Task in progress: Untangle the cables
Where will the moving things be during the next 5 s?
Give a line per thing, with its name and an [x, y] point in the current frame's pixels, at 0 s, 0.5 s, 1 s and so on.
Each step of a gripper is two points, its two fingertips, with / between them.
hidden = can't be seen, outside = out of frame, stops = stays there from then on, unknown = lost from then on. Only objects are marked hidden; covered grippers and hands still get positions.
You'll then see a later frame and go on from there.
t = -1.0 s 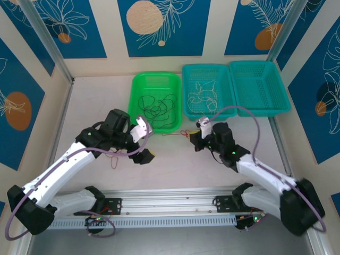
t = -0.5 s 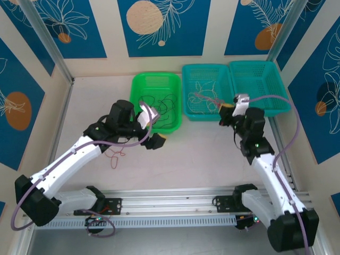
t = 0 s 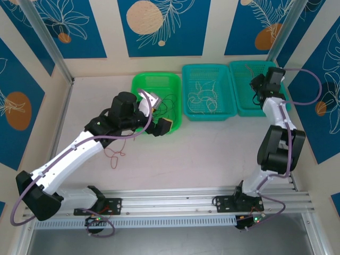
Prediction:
red cable: [251, 75] [253, 101] [253, 103] [253, 103] [253, 103] [253, 103] [253, 103] [253, 103] [253, 103] hidden hidden
red cable: [117, 152] [117, 152] [119, 150] [120, 149] [131, 122] [147, 82] [165, 81] [185, 93] [186, 100] [223, 72] [241, 81]
robot's left gripper: [157, 110]/[171, 122] [117, 121]/[137, 117] [100, 160]/[115, 148] [116, 159]/[119, 157] [112, 128]/[112, 128] [132, 79]/[132, 79] [182, 90]/[182, 90] [187, 90]/[187, 90] [185, 88]/[187, 90] [198, 96]/[204, 114] [217, 103]/[222, 120]
robot's right gripper: [257, 80]/[259, 83] [242, 74]/[249, 82] [194, 102]/[204, 105] [191, 107]/[201, 110] [186, 107]/[196, 108] [174, 107]/[182, 97] [181, 95]/[192, 77] [184, 106]/[190, 90] [188, 98]/[188, 97] [223, 67]/[223, 67] [268, 49]/[268, 49]

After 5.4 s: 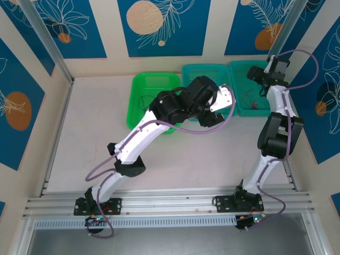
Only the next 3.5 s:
red cable: [254, 91] [264, 99] hidden [264, 99] stops
robot's left gripper: [213, 98]/[220, 114] [198, 98]/[205, 111] [157, 106]/[164, 122] [112, 123]/[132, 133] [99, 132]/[121, 135] [89, 142]/[109, 141] [102, 120]/[119, 121] [104, 122]/[122, 124]
robot's right gripper: [253, 72]/[267, 77] [247, 75]/[263, 81] [226, 87]/[243, 89] [219, 126]/[237, 128] [215, 120]/[231, 120] stops

